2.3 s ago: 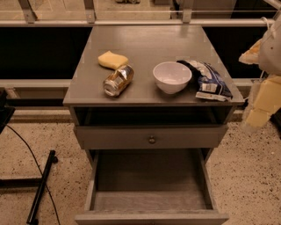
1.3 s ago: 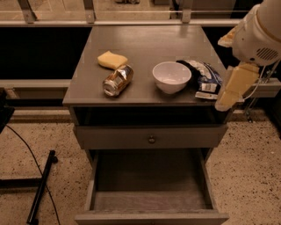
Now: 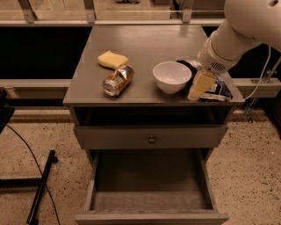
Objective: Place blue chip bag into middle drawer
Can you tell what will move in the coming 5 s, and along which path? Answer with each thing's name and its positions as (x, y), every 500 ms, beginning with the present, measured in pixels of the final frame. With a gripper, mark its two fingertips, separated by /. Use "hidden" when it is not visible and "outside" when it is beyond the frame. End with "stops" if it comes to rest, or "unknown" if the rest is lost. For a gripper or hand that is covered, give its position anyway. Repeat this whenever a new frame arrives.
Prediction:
blue chip bag: (207, 80) (207, 81) (208, 81) (208, 81) (208, 81) (208, 81) (208, 81) (207, 82) (207, 82) (206, 82) (207, 87)
white bowl: (172, 77) (172, 77) (172, 77) (172, 77) (172, 77) (172, 77) (172, 77) (172, 77) (172, 77) (170, 78) (166, 80)
robot gripper: (192, 98)/(199, 56) (195, 89)/(199, 69) (200, 83)/(202, 78) (200, 80)/(202, 77) (199, 88)/(204, 72) (198, 102)/(209, 64) (198, 110)/(213, 61) (198, 105)/(209, 70) (199, 101)/(205, 80) (199, 91)/(202, 84) (203, 89)/(205, 86)

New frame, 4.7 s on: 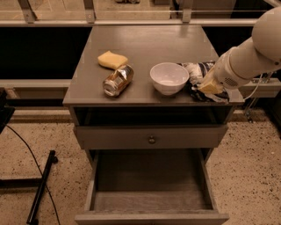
blue chip bag: (205, 82) (208, 90) (214, 105) (211, 114) (211, 115) (205, 125) (198, 142) (196, 144) (193, 147) (188, 153) (185, 161)
white bowl: (169, 78) (164, 80) stops
robot gripper: (199, 88)/(201, 85) (206, 89)/(207, 86) (214, 103)/(215, 100) (211, 117)/(212, 114) (210, 118)/(212, 114) (205, 135)/(206, 132) (198, 148)/(199, 144) (196, 152)/(197, 149) (193, 159)/(194, 155) (188, 168)/(189, 165) (185, 174)/(186, 171)

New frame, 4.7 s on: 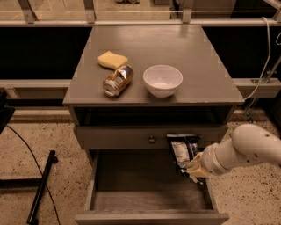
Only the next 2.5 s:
blue chip bag: (186, 157) (184, 162) (182, 171) (180, 178) (179, 181) (178, 183)
robot gripper: (187, 171)/(187, 167) (185, 176)/(185, 172) (184, 179)/(184, 176) (183, 181)/(184, 178) (181, 183)/(183, 178) (180, 185)/(182, 177)

